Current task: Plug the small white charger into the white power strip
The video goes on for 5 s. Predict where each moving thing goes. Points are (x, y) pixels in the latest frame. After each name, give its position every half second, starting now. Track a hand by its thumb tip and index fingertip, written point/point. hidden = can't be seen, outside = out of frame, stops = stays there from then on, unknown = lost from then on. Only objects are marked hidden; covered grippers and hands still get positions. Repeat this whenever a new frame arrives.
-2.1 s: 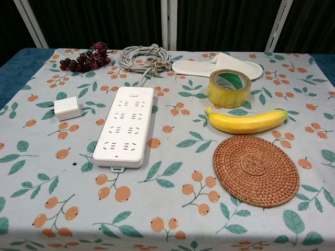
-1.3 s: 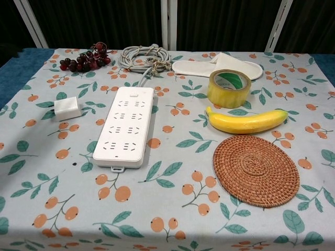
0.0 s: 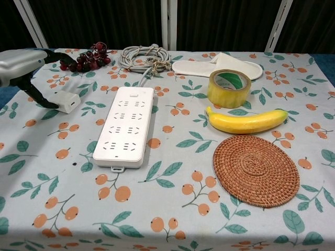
small white charger: (64, 101) (64, 102) (65, 101) (66, 98) (66, 98) (66, 97) (67, 96) (74, 91) (71, 96) (62, 99) (44, 103)
five-fingered robot hand: (57, 107)/(76, 66) (49, 125)/(70, 87) (49, 126)/(69, 90) (57, 125)/(76, 90) (62, 119)/(79, 88) (68, 108)/(80, 87) (71, 103)/(78, 90) (78, 93)/(80, 81) (73, 96)/(73, 86) (64, 99)/(64, 88) (46, 103)/(45, 92)

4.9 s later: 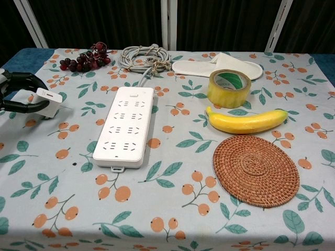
small white charger: (46, 103) (33, 105) (24, 108) (24, 107) (24, 107) (26, 105) (60, 86) (106, 92) (114, 100) (112, 101) (110, 104)
five-fingered robot hand: (48, 102)/(47, 92) (33, 105)/(31, 94) (18, 110)/(18, 98) (15, 111)/(21, 96) (21, 111)/(28, 97) (26, 109)/(32, 95) (58, 91)/(66, 76) (104, 96)/(116, 81) (112, 104)/(125, 89) (111, 105)/(123, 91) (110, 107)/(122, 94)

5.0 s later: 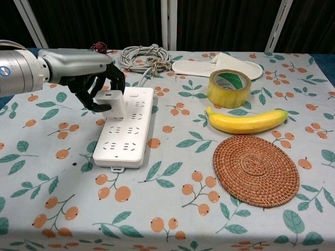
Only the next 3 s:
five-fingered robot hand: (110, 107)/(122, 94) (113, 110)/(124, 96) (112, 112)/(123, 98) (114, 115)/(126, 100) (113, 115)/(124, 101) (107, 121)/(126, 100) (43, 69)/(55, 32)

